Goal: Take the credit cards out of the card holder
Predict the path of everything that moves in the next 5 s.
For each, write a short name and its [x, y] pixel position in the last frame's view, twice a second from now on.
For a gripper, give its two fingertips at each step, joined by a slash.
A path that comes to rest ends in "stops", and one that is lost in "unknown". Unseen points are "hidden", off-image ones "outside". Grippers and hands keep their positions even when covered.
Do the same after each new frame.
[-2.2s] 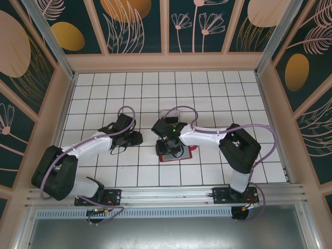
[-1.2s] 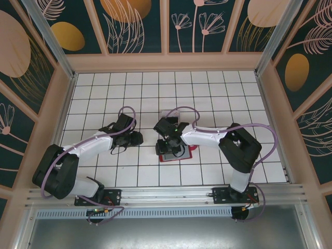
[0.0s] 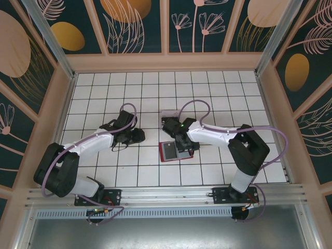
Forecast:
left gripper: [144, 139]/[143, 135] [155, 142]/[155, 139] [164, 148]/[164, 146] stops
right gripper: [190, 150]/[189, 147] [186, 145]/[186, 142] [180, 145]/[180, 142] [178, 146]/[178, 143] [175, 147]/[176, 144] [173, 147]/[174, 144] [173, 147]/[174, 144] [175, 147]/[175, 144] stops

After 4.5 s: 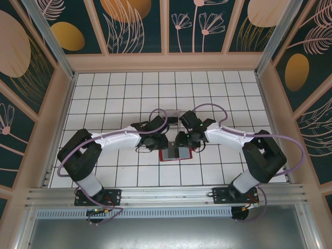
black credit card: [173, 150] [173, 150] [172, 150] [172, 150] [172, 150] [172, 150] [171, 150] [174, 149] [178, 149] [180, 142] [179, 131]
left gripper: [165, 148]/[165, 145] [164, 149]/[164, 147] [163, 150]/[163, 148] [163, 150]/[163, 148] [163, 150]/[163, 148] [163, 150]/[163, 148] [163, 150]/[163, 148] [163, 150]/[163, 148] [163, 150]/[163, 148] [162, 151]/[162, 149] [159, 154]/[159, 151]
right gripper: [177, 145]/[178, 142] [176, 147]/[176, 143] [175, 149]/[175, 144] [174, 149]/[174, 143] [173, 149]/[174, 143] [174, 150]/[175, 145] [174, 150]/[175, 147] [178, 149]/[179, 146] [182, 148]/[183, 145] [183, 142]/[184, 139] [182, 131]/[182, 128]

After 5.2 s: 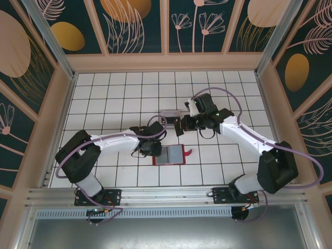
black credit card: [178, 127] [177, 119] [172, 118] [170, 119] stops
left gripper: [157, 155]/[157, 152] [153, 150]/[153, 147] [149, 149]/[149, 146] [148, 148]/[148, 145] [147, 148]/[147, 145] [147, 148]/[147, 145] [146, 147]/[146, 145] [144, 144]/[144, 141] [140, 140]/[139, 137] [136, 136]/[134, 133] [134, 134]/[133, 131]
right gripper: [181, 126]/[181, 123] [179, 120]/[180, 118] [174, 118]/[175, 116] [172, 118]/[173, 116] [172, 119]/[172, 117] [172, 120]/[172, 117] [170, 116]/[171, 112] [171, 119]/[169, 113] [162, 133]/[161, 127] [153, 146]/[153, 141] [149, 155]/[150, 149]

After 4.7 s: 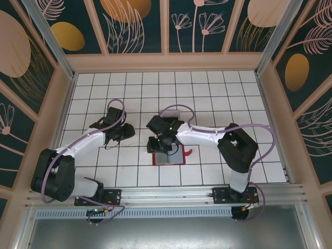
right gripper: [149, 152]/[149, 146] [151, 156]/[151, 150] [154, 157]/[154, 152] [155, 157]/[155, 152] [156, 156]/[156, 151] [157, 154]/[157, 151] [154, 155]/[154, 151] [154, 155]/[154, 152] [156, 155]/[156, 152] [164, 155]/[164, 152] [172, 155]/[172, 152]

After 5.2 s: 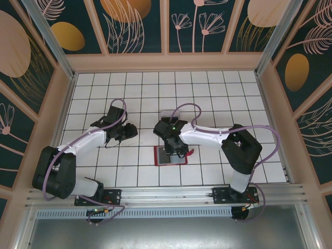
black credit card: [164, 155] [164, 155] [164, 155] [164, 155] [165, 155] [167, 155] [167, 155] [168, 155] [168, 155] [168, 155] [172, 153]
left gripper: [136, 134]/[135, 131] [146, 139]/[145, 136] [156, 149]/[156, 146] [159, 153]/[159, 150] stops
right gripper: [175, 155]/[175, 151] [179, 152]/[179, 149] [172, 150]/[173, 147] [168, 152]/[169, 148] [168, 153]/[169, 150] [170, 153]/[171, 150] [170, 152]/[170, 148] [169, 154]/[170, 149] [169, 155]/[170, 149] [170, 155]/[171, 152] [175, 153]/[175, 150]

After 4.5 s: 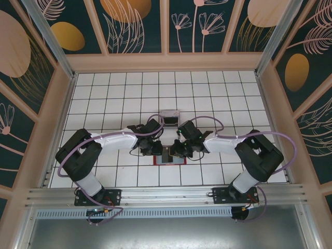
black credit card: [168, 155] [172, 153] [177, 152] [182, 150] [178, 140] [173, 129] [169, 118] stops
left gripper: [159, 154]/[159, 151] [159, 153]/[159, 150] [159, 152]/[159, 150] [159, 151]/[159, 149] [155, 151]/[155, 148] [151, 151]/[151, 148] [147, 150]/[147, 147] [146, 150]/[145, 147] [145, 150]/[144, 147] [138, 146]/[136, 143] [110, 138]/[108, 133]
right gripper: [170, 155]/[171, 152] [175, 153]/[175, 150] [179, 151]/[179, 149] [184, 149]/[184, 147] [180, 139]/[180, 136] [176, 128]/[176, 126] [172, 118]/[172, 116] [172, 119]/[173, 117] [173, 120]/[174, 117] [179, 119]/[180, 114] [197, 122]/[198, 115]

